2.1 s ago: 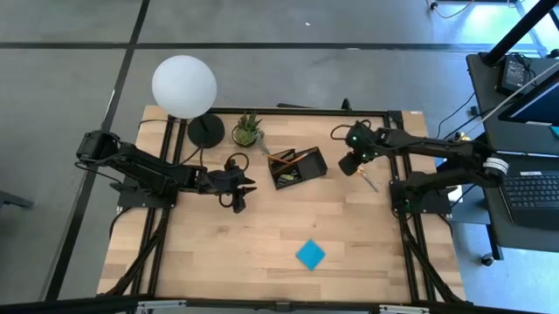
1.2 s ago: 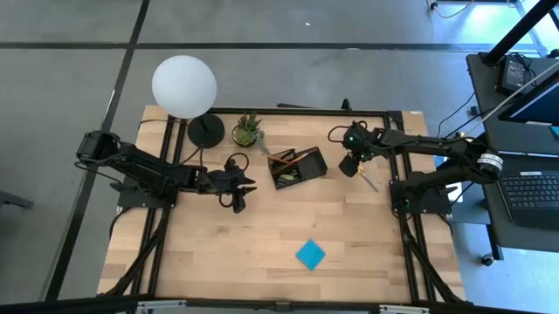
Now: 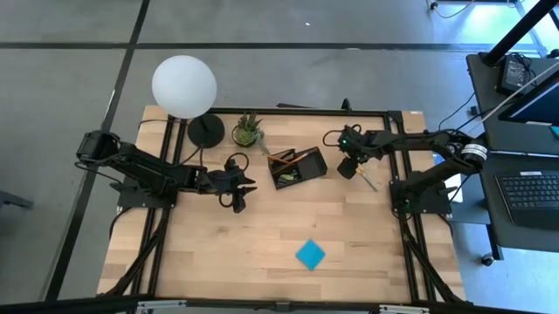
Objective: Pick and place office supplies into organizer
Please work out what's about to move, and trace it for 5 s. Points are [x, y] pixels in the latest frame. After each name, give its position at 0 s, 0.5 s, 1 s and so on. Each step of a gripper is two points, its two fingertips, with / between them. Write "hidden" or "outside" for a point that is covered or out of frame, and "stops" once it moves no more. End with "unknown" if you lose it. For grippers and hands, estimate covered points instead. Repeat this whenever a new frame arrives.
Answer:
yellow-handled scissors: [363, 176] [363, 175] [362, 174] [346, 154] [315, 144] [292, 148] [277, 155] stops
robot's left gripper: [256, 183]/[257, 188] [255, 183]/[257, 187] [255, 182]/[257, 187] [255, 182]/[257, 187] [255, 181]/[257, 185] [255, 181]/[256, 186] [255, 181]/[256, 186] [255, 181]/[256, 186] [255, 181]/[256, 186] [254, 181]/[256, 186] [258, 206]/[257, 212]
robot's right gripper: [348, 165]/[354, 158] [349, 164]/[351, 161] [348, 160]/[350, 157] [339, 143]/[342, 140] [306, 132]/[308, 128] [276, 145]/[277, 140] [270, 152]/[271, 148] [270, 157]/[271, 152] [270, 157]/[272, 148] [278, 165]/[280, 150] [303, 217]/[303, 204]

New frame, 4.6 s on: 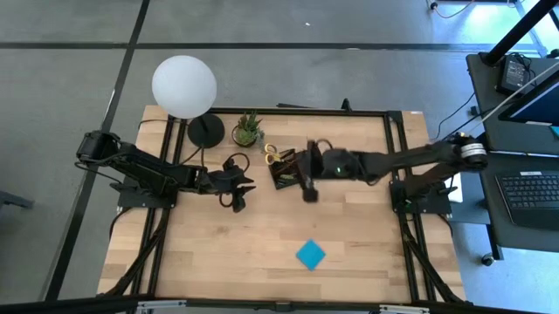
blue sticky note pad: [310, 254] [310, 254] [310, 254] [310, 254] [310, 254] [311, 254] [312, 252] [313, 252] [313, 252] [307, 248] [307, 215]
robot's left gripper: [254, 182]/[255, 187] [259, 209]/[259, 215] [278, 230]/[277, 235] [292, 253]/[290, 257] [295, 253]/[293, 258] [302, 256]/[300, 260] [303, 249]/[301, 254] [302, 249]/[301, 254] [300, 248]/[298, 252] [278, 237]/[277, 242] [261, 225]/[260, 230]
robot's right gripper: [284, 176]/[285, 161] [307, 224]/[308, 212] [320, 233]/[325, 223] [318, 236]/[323, 229] [315, 240]/[320, 233] [314, 244]/[320, 237] [311, 249]/[316, 243] [312, 249]/[316, 245] [313, 248]/[315, 246] [308, 247]/[308, 246] [309, 215]/[309, 215]

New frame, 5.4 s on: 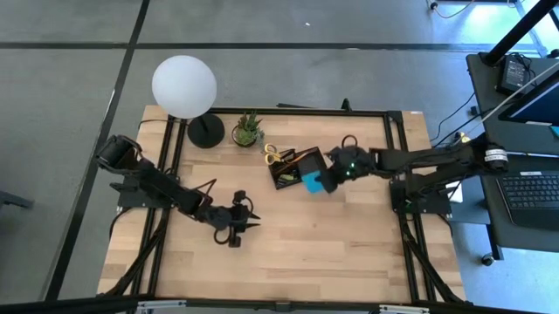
blue sticky note pad: [314, 181] [320, 156] [315, 160] [310, 163] stops
robot's left gripper: [260, 220]/[260, 225] [260, 220]/[260, 225] [259, 220]/[259, 225] [258, 220]/[258, 225] [256, 222]/[256, 226] [256, 222]/[256, 226] [255, 225]/[255, 230] [252, 225]/[251, 230] [247, 209]/[246, 214] [229, 181]/[229, 186] [222, 175]/[222, 179]
robot's right gripper: [315, 181]/[316, 181] [321, 153]/[321, 153] [315, 155]/[315, 155] [308, 158]/[308, 158] [307, 159]/[308, 159] [308, 160]/[313, 158] [318, 154]/[324, 151] [327, 149]/[331, 143] [334, 159]/[336, 152] [353, 164]/[353, 156] [360, 168]/[360, 160]

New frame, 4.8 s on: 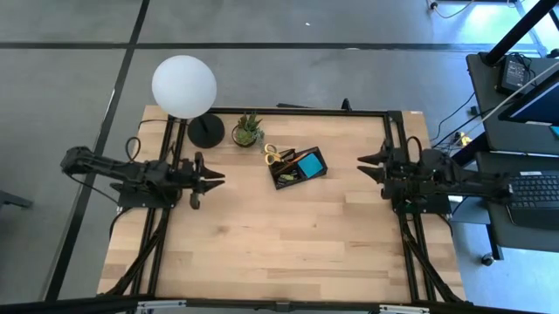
robot's right gripper: [357, 167]/[358, 160] [358, 172]/[358, 164] [352, 174]/[352, 167] stops

